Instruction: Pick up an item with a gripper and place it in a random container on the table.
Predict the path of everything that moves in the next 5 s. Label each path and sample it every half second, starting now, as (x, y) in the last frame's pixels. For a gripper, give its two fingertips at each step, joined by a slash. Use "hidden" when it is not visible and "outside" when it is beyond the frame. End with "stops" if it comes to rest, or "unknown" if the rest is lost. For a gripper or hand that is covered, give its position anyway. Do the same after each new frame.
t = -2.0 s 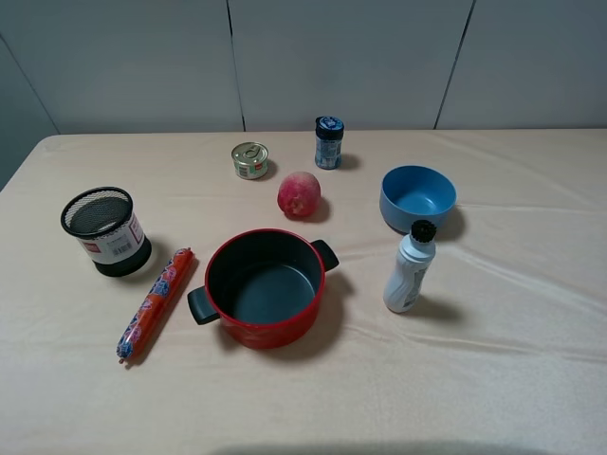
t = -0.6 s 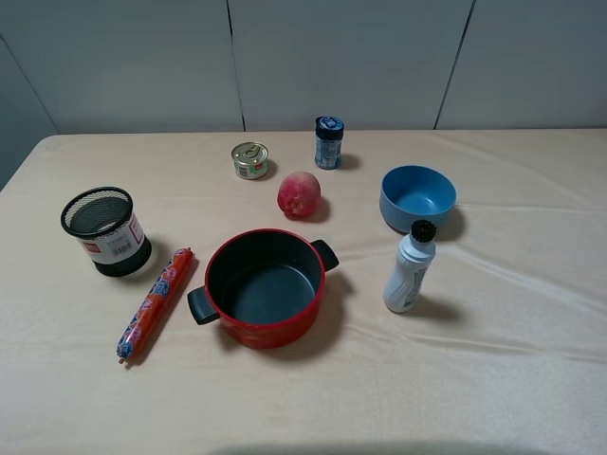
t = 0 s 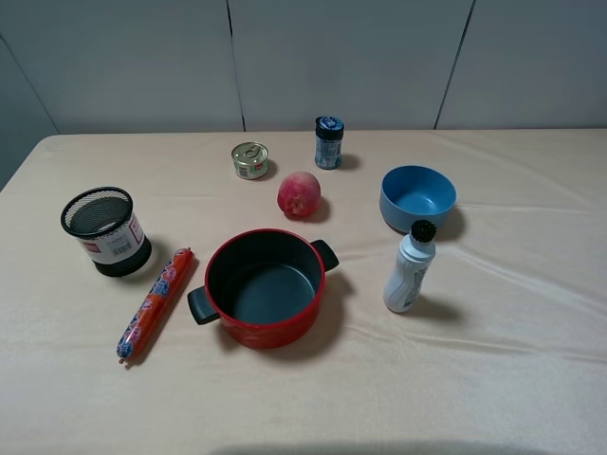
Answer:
black robot gripper: outside outside outside outside outside (182, 147)/(190, 128) (273, 128)/(278, 111) (368, 133)/(363, 112) (432, 166)/(418, 136) (441, 235)/(422, 195) (434, 277)/(415, 232)

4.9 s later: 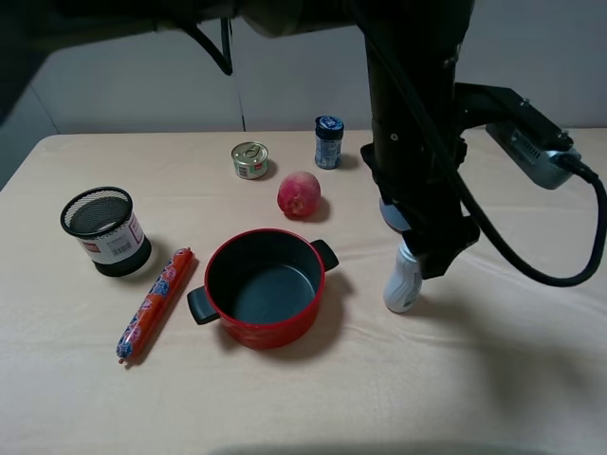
white bottle with black cap: (410, 269) (410, 269) (410, 269) (410, 269) (410, 269) (410, 269) (410, 269) (407, 254) (419, 210) (416, 166) (345, 136)
black robot gripper: (433, 275)/(415, 230) (436, 287)/(413, 240) (434, 296)/(408, 247) (433, 300)/(406, 251) (432, 298)/(407, 252) (424, 280)/(412, 260) (424, 280)/(413, 261) (421, 266)/(411, 246) (436, 224)/(423, 204) (436, 178)/(421, 159) (366, 145)/(343, 126)

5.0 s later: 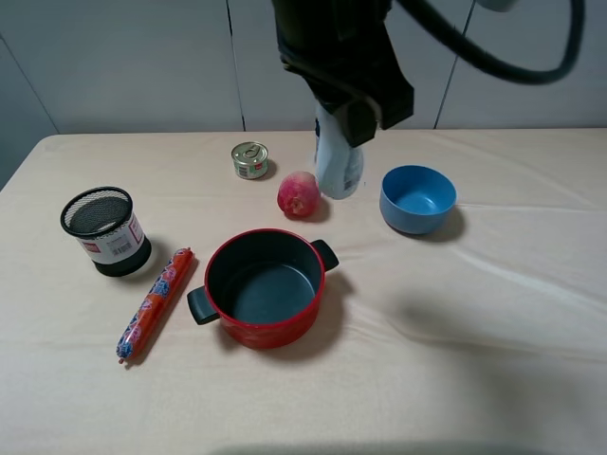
white bottle with black cap: (339, 134) (242, 121) (130, 134) (37, 162) (6, 176) (11, 167) (52, 174) (79, 186) (86, 193) (86, 195) (94, 209)
black robot gripper: (360, 142)/(337, 123) (263, 123)/(236, 108) (151, 131)/(124, 116) (56, 154)/(33, 139) (23, 168)/(2, 153) (32, 164)/(7, 151) (73, 173)/(48, 159) (101, 186)/(75, 171) (109, 193)/(82, 178) (109, 195)/(82, 180) (120, 202)/(72, 176)

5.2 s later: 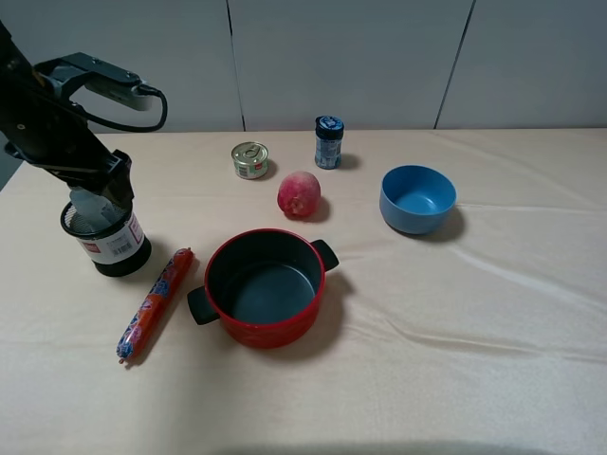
black robot gripper: (127, 206)/(64, 173) (128, 206)/(64, 172) (129, 207)/(63, 172) (106, 195)/(40, 161) (83, 184)/(17, 150) (27, 208)/(3, 175) outside outside outside outside outside

